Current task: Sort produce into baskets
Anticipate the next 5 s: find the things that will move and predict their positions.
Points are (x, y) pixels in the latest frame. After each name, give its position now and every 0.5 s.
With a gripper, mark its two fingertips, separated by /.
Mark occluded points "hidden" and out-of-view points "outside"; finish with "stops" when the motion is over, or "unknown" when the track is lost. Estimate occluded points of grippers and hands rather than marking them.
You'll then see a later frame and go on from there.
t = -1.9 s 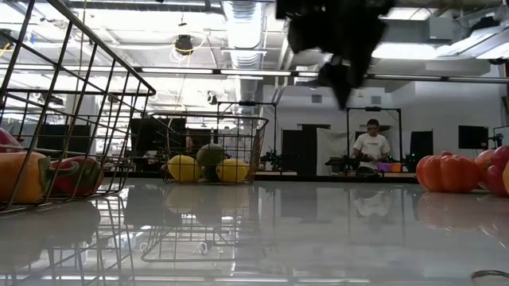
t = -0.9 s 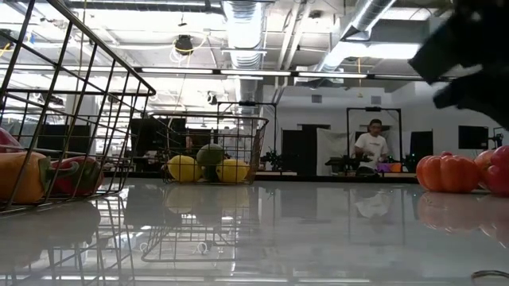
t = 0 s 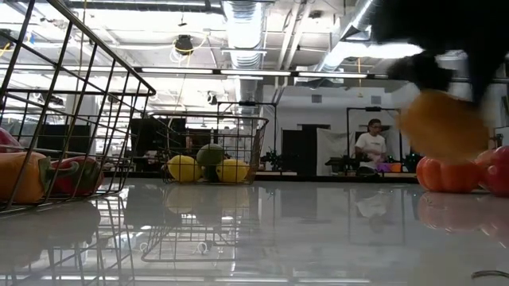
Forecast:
yellow-orange bell pepper: (443, 127) (257, 43) (153, 11) (103, 33) (66, 109) (49, 126) stops
red bell pepper: (506, 171) (506, 171) (506, 171) (506, 171) (506, 171) (506, 171) (506, 171) (506, 171) (475, 158) (312, 55) (208, 27)
robot's right gripper: (468, 115)/(432, 125) (253, 43)/(262, 64) outside/(160, 10) outside/(139, 9) (284, 59)/(278, 76) (394, 109)/(392, 117) outside/(493, 127) outside outside/(489, 162) (297, 34)/(294, 65) outside/(223, 20)

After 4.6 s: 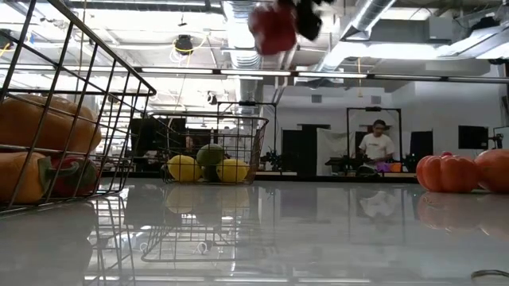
yellow-orange bell pepper: (46, 126) (45, 126) (44, 126) (31, 128) (27, 128) stops
red bell pepper: (273, 29) (191, 27) (110, 24) hidden hidden hidden hidden hidden hidden hidden hidden
ribbed red-orange tomato: (449, 173) (449, 173) (449, 173) (449, 173) (449, 173) (449, 173) (445, 174) (391, 145) (224, 29) (121, 21) (128, 40)
robot's right gripper: (279, 8)/(276, 44) outside/(200, 12) outside/(127, 29) (248, 61)/(252, 76) (346, 86)/(341, 94) (458, 130)/(439, 135) (461, 169)/(438, 167) (402, 138)/(389, 143) (228, 3)/(231, 39) outside/(132, 38) (136, 12)/(151, 57)

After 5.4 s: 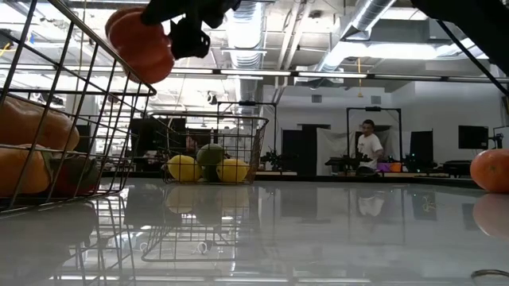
ribbed red-orange tomato: (140, 45) (141, 23) (130, 20) (124, 21) (105, 95) (101, 113) stops
round orange: (495, 171) (495, 171) (495, 171) (495, 171) (495, 171) (495, 171) (495, 171) (495, 171) (495, 172) (452, 154) (340, 110)
robot's left gripper: outside outside outside (108, 7)/outside outside outside outside outside stops
robot's right gripper: (149, 21)/(155, 61) (151, 6)/(153, 40) (139, 1)/(147, 35) outside/(128, 16) outside/(145, 12) (315, 88)/(297, 113) (408, 140)/(387, 143) outside/(467, 155) outside/(472, 166) (505, 167)/(464, 169) (369, 120)/(353, 125)

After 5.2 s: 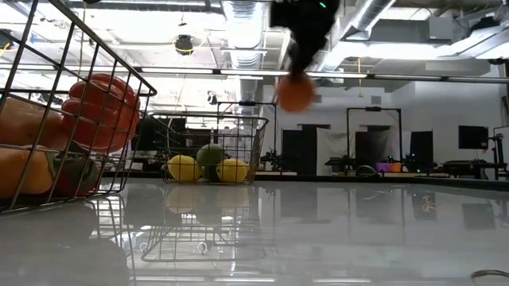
round orange: (295, 93) (242, 121) (227, 139) (225, 142) stops
green lime: (210, 155) (214, 164) (214, 170) stops
robot's left gripper: outside outside (141, 5)/outside (130, 44)/(132, 18) (126, 59)/(127, 34) (126, 61)/(127, 37) (130, 78)/(130, 64) (128, 78)/(127, 73) (129, 78)/(129, 78) (129, 80)/(129, 80) (128, 84)/(128, 84)
robot's right gripper: (295, 85)/(292, 91) (223, 69)/(238, 82) (239, 64)/(256, 79) (264, 30)/(276, 56) (312, 7)/(316, 37) (336, 7)/(336, 41) (345, 25)/(343, 62) (349, 41)/(345, 72) (367, 11)/(359, 29) (378, 29)/(374, 38) (396, 59)/(393, 67)

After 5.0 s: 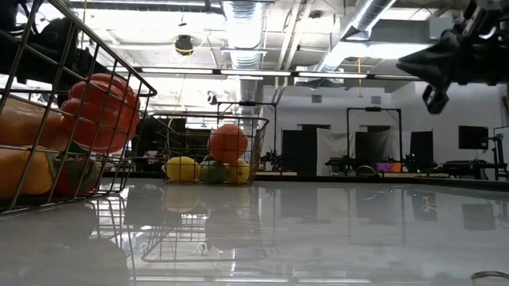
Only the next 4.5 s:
robot's right gripper: (396, 59)/(393, 67) (394, 89)/(393, 97) (395, 97)/(396, 105) stops

